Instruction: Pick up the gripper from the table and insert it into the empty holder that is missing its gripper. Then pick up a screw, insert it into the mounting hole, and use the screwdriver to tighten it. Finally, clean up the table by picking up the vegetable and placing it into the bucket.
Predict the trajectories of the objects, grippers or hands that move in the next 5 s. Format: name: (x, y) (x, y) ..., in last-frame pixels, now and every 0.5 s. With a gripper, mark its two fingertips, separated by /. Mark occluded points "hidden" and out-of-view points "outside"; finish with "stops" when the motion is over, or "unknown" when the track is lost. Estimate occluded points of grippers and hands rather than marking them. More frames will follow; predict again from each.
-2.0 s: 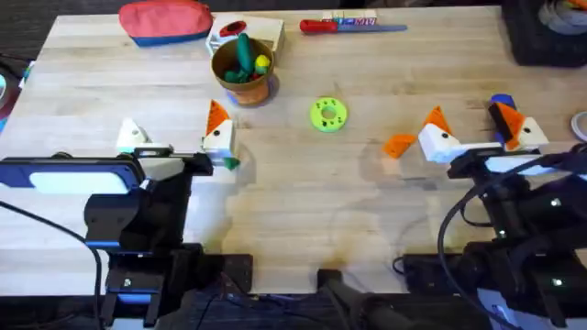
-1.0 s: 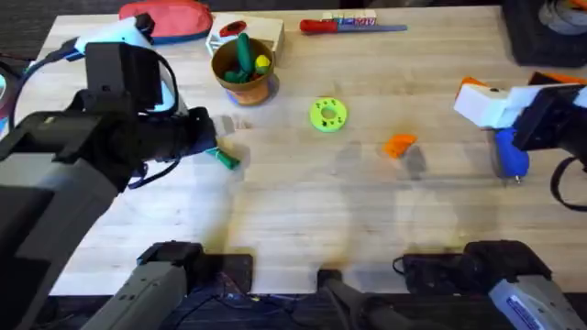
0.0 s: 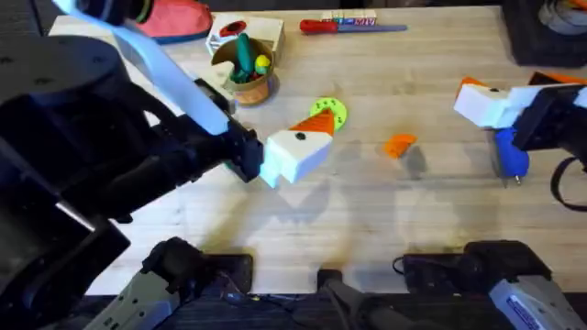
orange gripper finger: (399, 145) (399, 145) (399, 145) (399, 145) (399, 145) (399, 145) (399, 145) (399, 145) (399, 145) (397, 128) (392, 101)
left gripper: (231, 62)/(332, 108) (232, 72)/(330, 120) (242, 109)/(324, 155) (248, 125)/(322, 169) stops
right gripper: (466, 78)/(535, 73) (466, 78)/(535, 73) (466, 78)/(535, 73) (466, 78)/(535, 73) (464, 80)/(531, 76) (451, 93)/(510, 84) (425, 120)/(464, 99) (400, 146)/(417, 113) (395, 148)/(404, 128) (394, 130)/(400, 117) (393, 101)/(397, 90)

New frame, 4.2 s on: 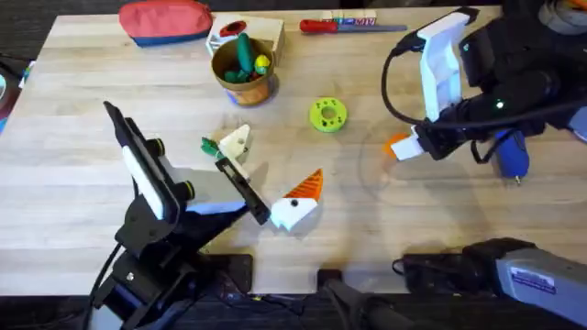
orange gripper finger: (399, 145) (395, 117) (391, 90) (304, 136) (279, 144) (274, 145) (269, 147) (262, 148) (255, 144) (254, 144) (262, 151)
left gripper: (249, 126)/(322, 169) (249, 126)/(322, 169) (249, 126)/(322, 169) (256, 132)/(326, 175) (258, 133)/(327, 176) (256, 132)/(325, 174) (255, 132)/(324, 171) (254, 132)/(323, 170) (249, 129)/(319, 163) (247, 129)/(317, 161) (257, 132)/(327, 176)
right gripper: (395, 147)/(402, 134) (394, 118)/(399, 106) (393, 90)/(395, 79) (307, 136)/(308, 127) (294, 149)/(290, 133) (290, 151)/(285, 132) (283, 154)/(277, 134) (274, 154)/(267, 134) (265, 148)/(257, 129) (264, 148)/(256, 129) (256, 163)/(248, 150)

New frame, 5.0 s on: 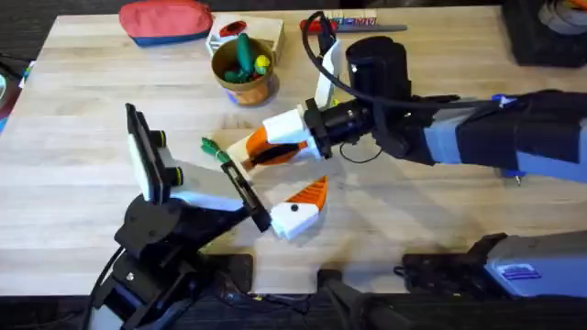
orange gripper finger: (262, 151) (265, 150) (267, 149) (266, 149) (265, 149) (255, 143) (253, 142) (253, 142) (253, 142) (266, 149) (277, 156)
left gripper: (257, 132)/(327, 176) (258, 133)/(327, 176) (258, 134)/(327, 176) (259, 134)/(327, 176) (258, 133)/(327, 175) (247, 128)/(318, 162) (244, 127)/(316, 158) (244, 127)/(316, 158) (264, 127)/(316, 158) (290, 136)/(326, 177) (305, 147)/(335, 198)
right gripper: (256, 163)/(248, 150) (268, 154)/(257, 140) (280, 146)/(266, 129) (279, 146)/(269, 133) (276, 147)/(268, 134) (266, 140)/(258, 125) (265, 139)/(253, 123) (267, 140)/(251, 124) (270, 142)/(247, 123) (301, 112)/(283, 100) (327, 103)/(311, 97)

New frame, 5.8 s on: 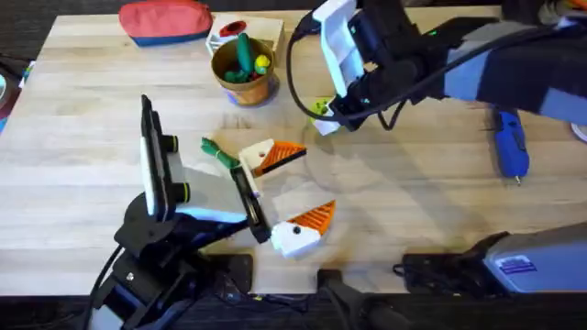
right gripper: (332, 115)/(319, 109) (335, 107)/(327, 102) (334, 105)/(329, 102) (337, 103)/(332, 99) (340, 100)/(335, 97) (295, 126)/(290, 123) (269, 150)/(264, 146) (264, 153)/(260, 150) stops

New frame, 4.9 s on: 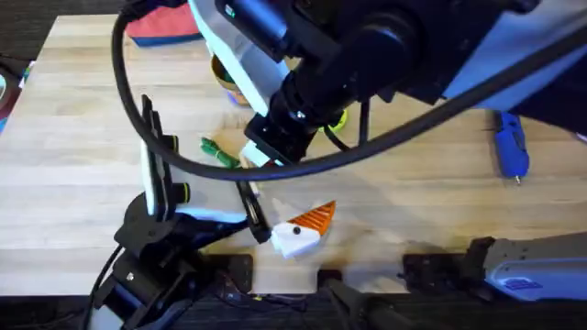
orange gripper finger: (279, 157) hidden (280, 158) (285, 167) (293, 178) stops
small black screw: hidden hidden (263, 155) (267, 165) (273, 178) stops
blue electric screwdriver: (509, 138) (509, 138) (509, 138) (509, 138) (509, 138) (509, 138) (509, 138) (509, 138) (509, 138) (502, 134) (507, 109)
left gripper: (306, 148)/(336, 200) (306, 148)/(336, 200) (307, 151)/(335, 198) (312, 162)/(328, 188) (318, 171)/(321, 175) stops
right gripper: (264, 156)/(260, 152) (272, 163)/(265, 143) (313, 163)/(330, 120) (421, 150)/(470, 107) (429, 178)/(474, 150) (434, 137)/(464, 112) (480, 123)/(506, 98) (491, 127)/(514, 103) (477, 127)/(504, 104) (483, 115)/(495, 107) (502, 83)/(519, 76)

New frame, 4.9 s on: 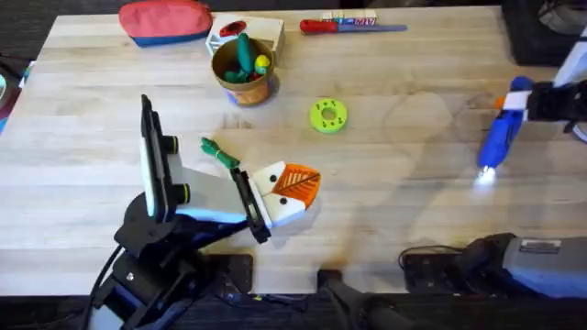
blue electric screwdriver: (505, 124) (515, 52) (405, 43) (297, 85) (250, 93) (254, 93) (252, 95) (249, 93) (249, 91) (250, 93) (253, 94)
right gripper: (496, 104)/(512, 95) (526, 2)/(547, 0) (417, 0)/(445, 0) (279, 54)/(316, 20) (225, 91)/(253, 46) (229, 93)/(257, 44) (228, 99)/(255, 51) (225, 95)/(252, 48) (224, 93)/(252, 46) (226, 94)/(254, 48) (228, 97)/(256, 50)

